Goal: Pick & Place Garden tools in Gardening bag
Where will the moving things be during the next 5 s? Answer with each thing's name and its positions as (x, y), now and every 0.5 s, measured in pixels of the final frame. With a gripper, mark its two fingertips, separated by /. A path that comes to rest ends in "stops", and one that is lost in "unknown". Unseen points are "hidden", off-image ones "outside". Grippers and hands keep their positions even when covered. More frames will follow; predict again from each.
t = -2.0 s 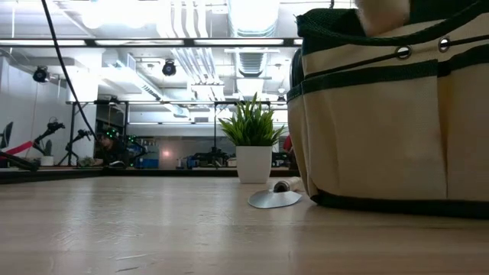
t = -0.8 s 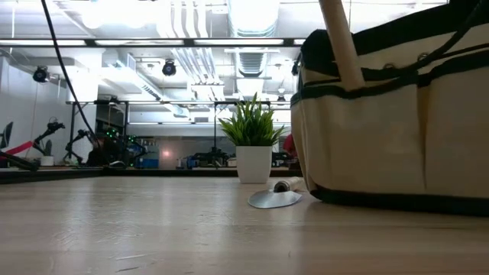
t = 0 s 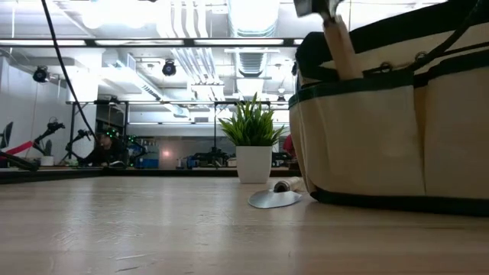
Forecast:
wide trowel with wooden handle: (339, 40) (356, 62) (374, 84) stops
narrow trowel with wooden handle: (278, 192) (278, 192) (278, 192) (278, 192) (278, 192) (278, 192) (263, 191) (243, 187) (232, 123) (219, 59) (181, 17)
beige gardening bag with green trim: (396, 115) (404, 117) (412, 119) stops
robot's left gripper: outside outside (209, 4)/outside (222, 37)/(225, 23) (245, 115)/(258, 108) (278, 166)/(297, 165) (272, 188)/(289, 190) (262, 198)/(266, 199) (249, 162)/(252, 163) (250, 41)/(252, 34) outside
robot's right gripper: outside (332, 37)/(332, 37) (339, 42)/(336, 40) outside outside outside outside outside outside outside outside

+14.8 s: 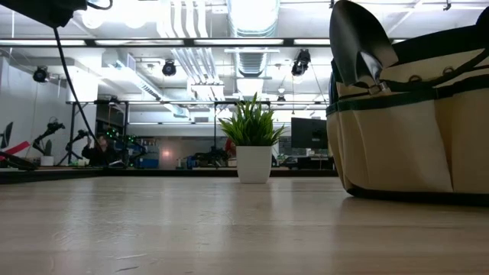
narrow trowel with wooden handle: hidden hidden (204, 12) (266, 38) (288, 73) (240, 45) (236, 44) (236, 44) (234, 35) (224, 13) hidden
robot's left gripper: outside outside outside outside (206, 15)/outside (194, 30)/outside (184, 54)/(169, 20) (185, 60)/(174, 36) (182, 58)/(176, 46) (179, 52)/(173, 40) outside
robot's right gripper: outside outside (185, 20)/(185, 20) (295, 73)/(295, 73) (338, 91)/(338, 91) (299, 73)/(299, 73) (284, 70)/(284, 70) (282, 69)/(282, 69) (288, 56)/(288, 57) outside/(281, 2) outside

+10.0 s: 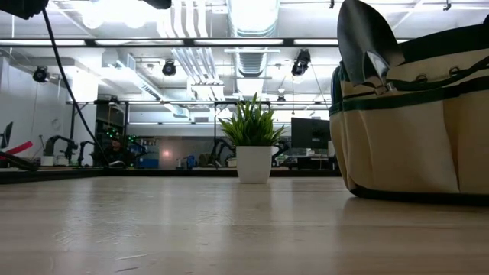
wide trowel with wooden handle: (383, 86) (383, 86) (383, 86) (383, 86) (380, 89) (378, 91) (388, 92) (392, 94) stops
narrow trowel with wooden handle: hidden hidden (484, 3) hidden (484, 14) (479, 28) (482, 67) (482, 75) stops
robot's right gripper: outside outside outside outside outside outside (463, 56)/(463, 56) (478, 41)/(454, 49) outside outside outside

